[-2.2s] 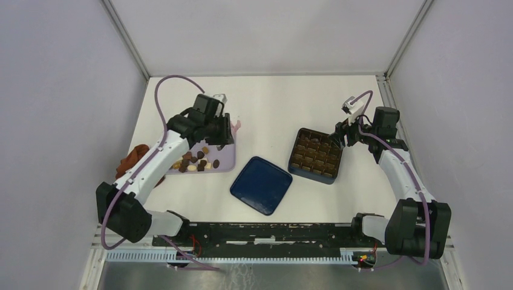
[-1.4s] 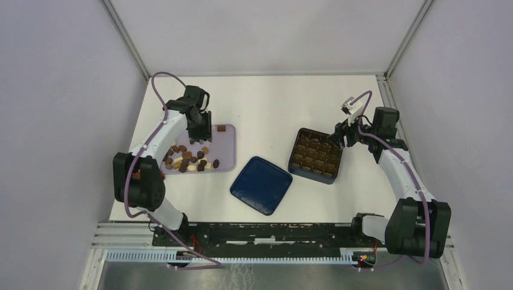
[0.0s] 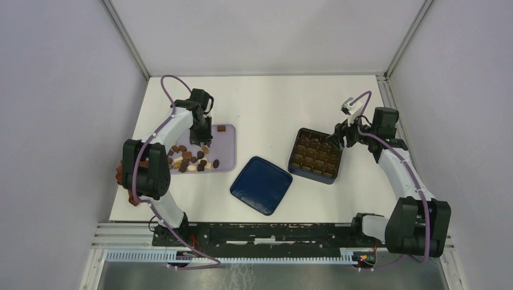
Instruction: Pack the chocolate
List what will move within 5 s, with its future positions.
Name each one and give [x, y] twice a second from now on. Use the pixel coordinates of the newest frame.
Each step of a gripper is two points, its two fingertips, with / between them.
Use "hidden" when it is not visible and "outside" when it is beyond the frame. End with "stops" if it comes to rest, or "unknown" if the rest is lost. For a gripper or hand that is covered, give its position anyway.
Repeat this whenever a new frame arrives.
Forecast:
pink-tipped tongs: [204, 138] [207, 140] [213, 141] [249, 141] [270, 144] [285, 148] [293, 151] [294, 153] [302, 152] [308, 152] [309, 152]
compartmented chocolate box: [316, 155] [316, 155] [316, 155] [316, 155] [317, 157] [319, 158] [322, 156] [325, 150] [319, 159] [318, 165] [318, 166]
robot's left gripper: [203, 146]/[209, 146] [201, 146]/[206, 145] [213, 148]/[218, 148] [246, 145]/[249, 146] [284, 150]/[287, 151] [291, 156]/[295, 157] [291, 156]/[295, 158] [293, 160]/[297, 161] [301, 158]/[305, 160] [305, 158]/[309, 160] [306, 157]/[310, 159]
robot's right gripper: [327, 138]/[337, 129] [327, 138]/[337, 129] [332, 139]/[343, 130] [340, 141]/[351, 135] [339, 141]/[347, 137] [338, 143]/[344, 140] [343, 140]/[344, 139] [348, 127]/[349, 126] [339, 137]/[340, 136] [336, 144]/[337, 144] [333, 146]/[338, 142]

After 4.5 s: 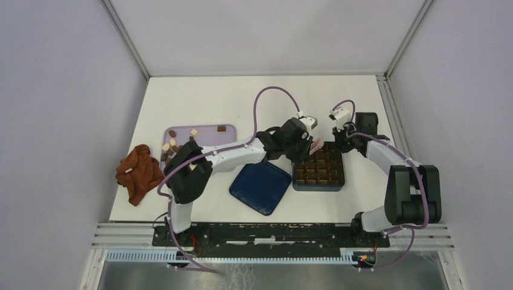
pink-tipped tongs: [308, 152] [309, 152] [309, 152] [309, 153] [310, 152] [292, 149] [270, 146] [230, 147] [202, 149] stops
robot's left gripper: [305, 158]/[309, 160] [306, 157]/[310, 159] [306, 158]/[310, 160] [306, 159]/[310, 161] [306, 157]/[311, 160] [303, 157]/[308, 160] [265, 149]/[270, 151] [212, 152]/[219, 151] [203, 159]/[211, 158] stops
robot's right gripper: [336, 144]/[337, 144] [333, 146]/[338, 142] [333, 146]/[340, 142] [333, 146]/[341, 141] [332, 146]/[341, 140] [333, 143]/[344, 135] [330, 142]/[341, 133] [328, 142]/[338, 134] stops

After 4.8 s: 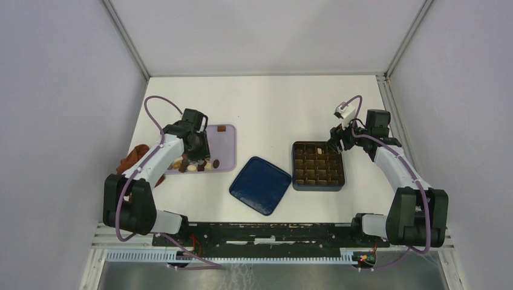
pink-tipped tongs: [201, 151] [202, 152] [202, 152] [208, 151] [242, 152] [295, 153] [321, 155] [321, 155] [320, 154] [312, 153] [291, 149]
caramel chocolate piece: hidden hidden hidden hidden [254, 138] [308, 140] [332, 144] [333, 146] [332, 148] stops
robot's left gripper: [200, 161]/[208, 159] [202, 163]/[208, 161] [204, 162]/[208, 161] [208, 158]/[213, 157] [245, 159]/[249, 159] [296, 159]/[299, 161] [319, 160]/[323, 162] [318, 161]/[323, 164] [318, 161]/[324, 164] [311, 156]/[316, 159] [288, 155]/[294, 158]
robot's right gripper: [327, 142]/[336, 133] [326, 143]/[336, 134] [326, 143]/[336, 134] [326, 143]/[336, 134] [330, 139]/[342, 130] [346, 129]/[362, 125] [356, 122]/[373, 119] [355, 122]/[373, 119] [354, 122]/[371, 119] [346, 125]/[362, 120] [336, 131]/[350, 122]

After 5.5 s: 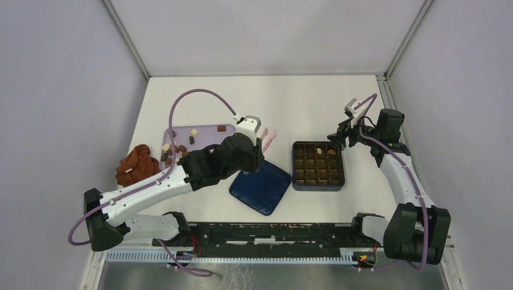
pink-tipped tongs: [261, 150] [236, 156] [219, 157] [216, 148] [218, 141] [222, 145] [223, 147] [223, 148] [222, 142] [234, 144] [256, 146]
robot's left gripper: [256, 155]/[263, 157] [229, 164]/[238, 166] [212, 163]/[221, 162] [208, 161]/[217, 160] [212, 140]/[221, 139] [215, 138]/[224, 137] [213, 142]/[220, 142] [214, 146]/[218, 145] [216, 142]/[216, 142] [223, 132]/[223, 132] [260, 143]/[260, 143]
robot's right gripper: [328, 136]/[338, 125] [322, 149]/[329, 134] [320, 153]/[326, 137] [318, 154]/[323, 139] [318, 154]/[323, 139] [317, 155]/[322, 139] [316, 156]/[320, 140] [315, 157]/[320, 141] [315, 157]/[320, 141] [314, 158]/[318, 138] [302, 166]/[303, 145]

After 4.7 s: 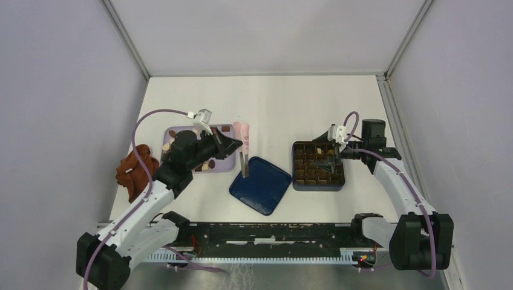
pink-tipped tongs: [243, 149] [268, 144] [284, 135] [296, 131] stops
robot's left gripper: [241, 142]/[241, 142] [267, 136]/[267, 136] [287, 123]/[287, 123] [299, 124]/[299, 124] stops
robot's right gripper: [309, 163]/[312, 142] [298, 168]/[298, 147] [293, 162]/[294, 144] [292, 159]/[290, 143] [292, 147]/[289, 135] stops

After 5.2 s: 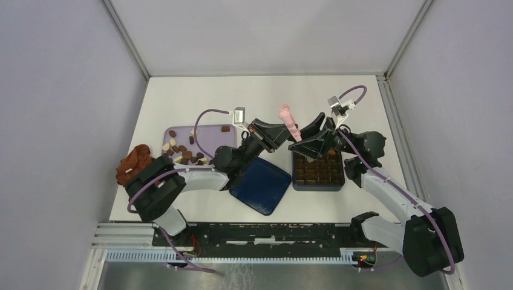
robot's left gripper: [296, 124]/[296, 124] [297, 124]/[297, 124] [297, 124]/[297, 124] [297, 125]/[297, 125] [297, 124]/[297, 124] [296, 123]/[296, 123] [297, 124]/[297, 124] [297, 123]/[297, 123] [298, 123]/[298, 123] [297, 122]/[297, 124] [274, 124]/[275, 126]

